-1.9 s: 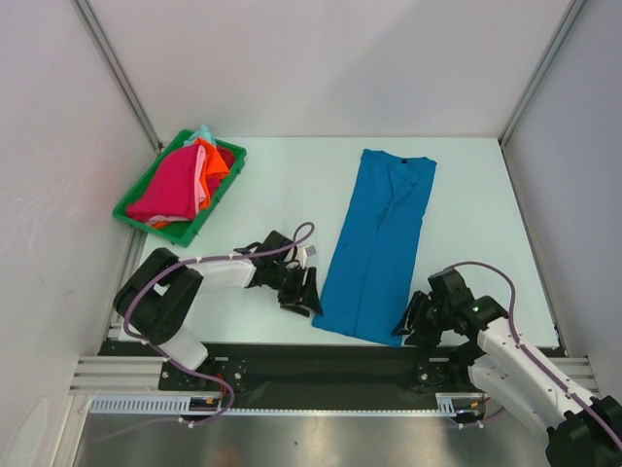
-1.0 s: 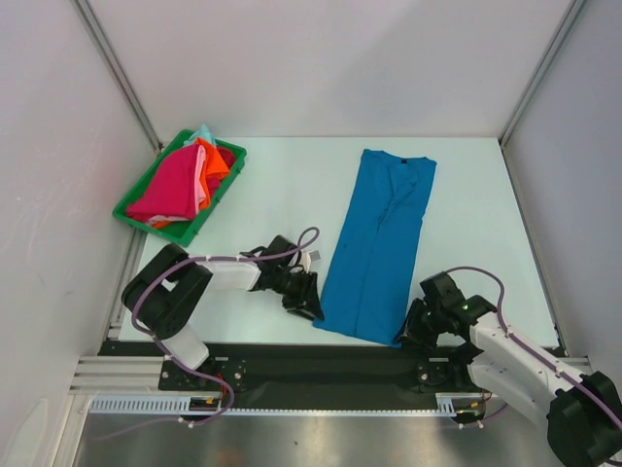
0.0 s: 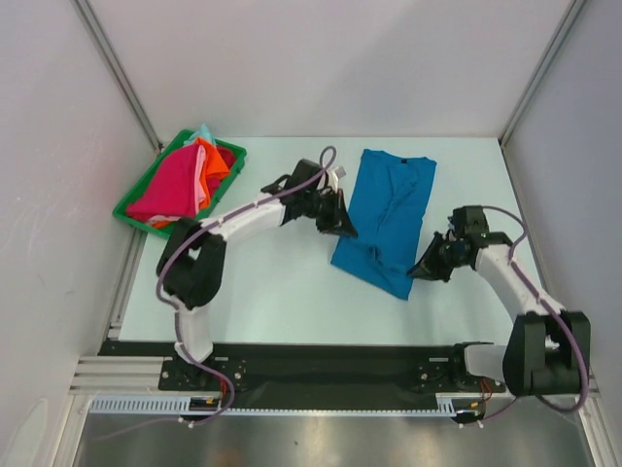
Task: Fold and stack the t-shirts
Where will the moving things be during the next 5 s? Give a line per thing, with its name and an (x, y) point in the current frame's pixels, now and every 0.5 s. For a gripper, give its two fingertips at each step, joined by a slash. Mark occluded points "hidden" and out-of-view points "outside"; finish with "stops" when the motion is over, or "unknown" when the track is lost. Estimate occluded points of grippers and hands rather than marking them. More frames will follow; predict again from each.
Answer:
robot's left gripper: (356, 235)/(356, 235) (354, 203)/(354, 203) (361, 199)/(361, 199) (356, 193)/(363, 187) (324, 211)/(339, 206) (327, 230)/(344, 228) (333, 244)/(343, 242) (338, 251)/(338, 251) (340, 284)/(340, 284) (333, 269)/(341, 269) (347, 249)/(354, 248)
robot's right gripper: (409, 275)/(409, 275) (417, 225)/(417, 225) (422, 222)/(422, 222) (423, 214)/(426, 217) (430, 204)/(445, 218) (410, 256)/(423, 269) (408, 267)/(416, 275) (413, 271)/(415, 273) (428, 279)/(434, 283) (412, 212)/(417, 215) (379, 187)/(381, 189)

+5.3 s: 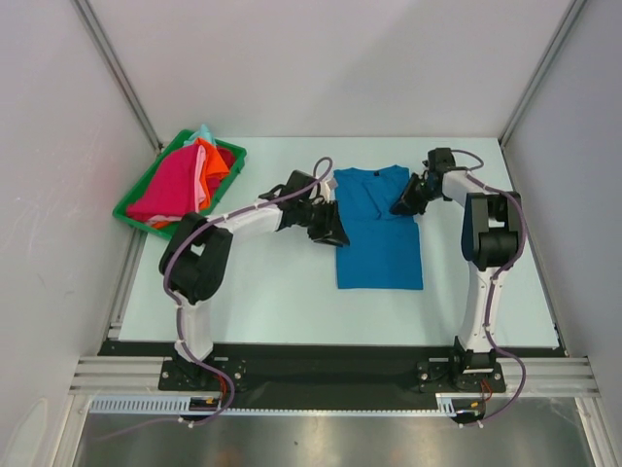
robot's left gripper: (343, 244)/(349, 243) (340, 240)/(346, 239) (340, 239)/(346, 238) (332, 247)/(337, 246) (329, 253)/(334, 251) (327, 253)/(332, 251) (327, 254)/(332, 252) (319, 269)/(325, 267) (317, 284)/(325, 279) (336, 293)/(343, 280) (342, 292)/(345, 283)
robot's right gripper: (392, 211)/(394, 213) (397, 207)/(401, 210) (383, 176)/(392, 183) (370, 180)/(376, 183) (364, 186)/(367, 188) (367, 178)/(369, 182) (379, 167)/(381, 171) (378, 178)/(379, 181) (401, 169)/(413, 184) (411, 270)/(422, 286) (416, 280)/(423, 293)

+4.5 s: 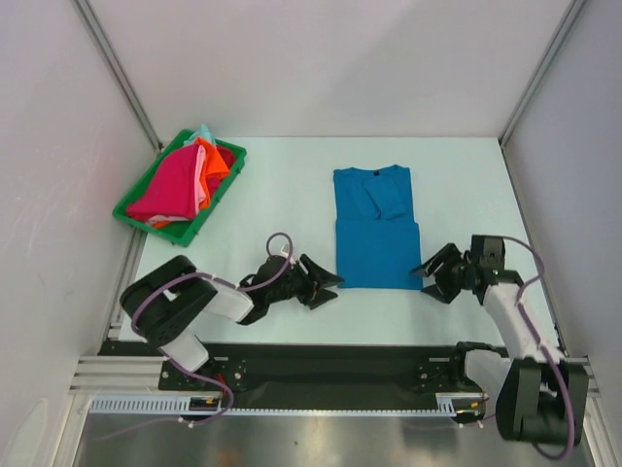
blue t-shirt: (377, 230) (377, 230) (377, 230) (377, 230) (377, 230) (379, 231) (375, 242) (372, 247) (372, 233) (372, 216) (371, 212)
robot's left gripper: (337, 293)/(344, 280) (342, 291)/(345, 283) (342, 289)/(344, 281) (341, 287)/(343, 281) (341, 284)/(342, 282) (341, 283)/(341, 283) (340, 295)/(340, 295) (334, 309)/(334, 309) (343, 223)/(343, 223) (336, 191)/(336, 191) (332, 187)/(332, 187)
robot's right gripper: (412, 272)/(423, 288) (417, 280)/(423, 292) (419, 279)/(424, 291) (417, 281)/(422, 292) (416, 281)/(420, 288) (420, 288)/(420, 288) (421, 299)/(421, 299) (418, 307)/(418, 307) (413, 230)/(413, 230) (401, 180)/(401, 180) (401, 180)/(401, 180)

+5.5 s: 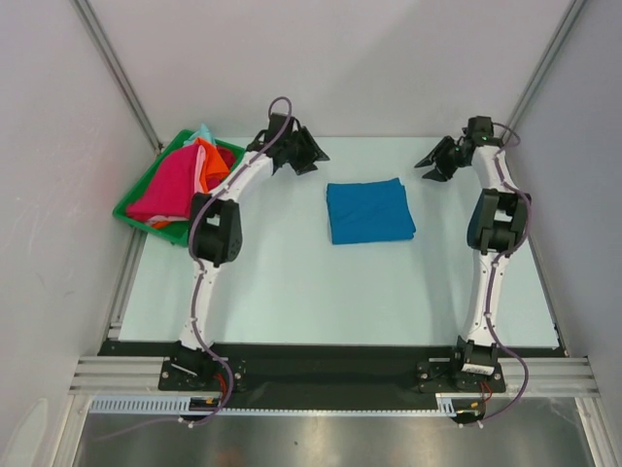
robot's left gripper: (318, 168)/(329, 160) (354, 196)/(361, 193) (342, 193)/(346, 189) (335, 184)/(342, 178) (359, 194)/(364, 191) (339, 222)/(344, 219) (349, 216)/(355, 214) (347, 236)/(353, 233) (329, 236)/(336, 235) (303, 269)/(312, 267) (295, 267)/(304, 264)
robot's right gripper: (415, 168)/(422, 177) (391, 168)/(392, 170) (381, 181)/(382, 182) (409, 174)/(409, 176) (384, 181)/(385, 184) (391, 218)/(392, 220) (378, 203)/(379, 205) (392, 230)/(393, 232) (413, 185)/(427, 201) (396, 186)/(414, 196) (390, 193)/(394, 196)

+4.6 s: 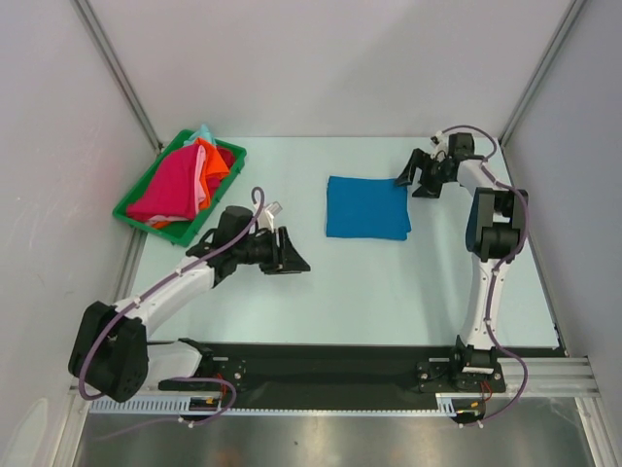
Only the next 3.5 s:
blue t-shirt: (367, 208) (368, 208) (389, 202) (444, 182) (461, 170) (467, 165) stops
robot's left gripper: (301, 269)/(309, 267) (295, 268)/(303, 266) (292, 281)/(301, 278) (295, 292)/(303, 289) (301, 292)/(309, 288) (301, 287)/(310, 284) (288, 295)/(298, 289) (285, 298)/(282, 292)
robot's right gripper: (394, 186)/(412, 196) (393, 194)/(395, 196) (418, 189)/(418, 189) (473, 167)/(473, 167) (492, 150)/(492, 150) (471, 139)/(500, 136) (350, 195)/(378, 198) (388, 278)/(406, 291)

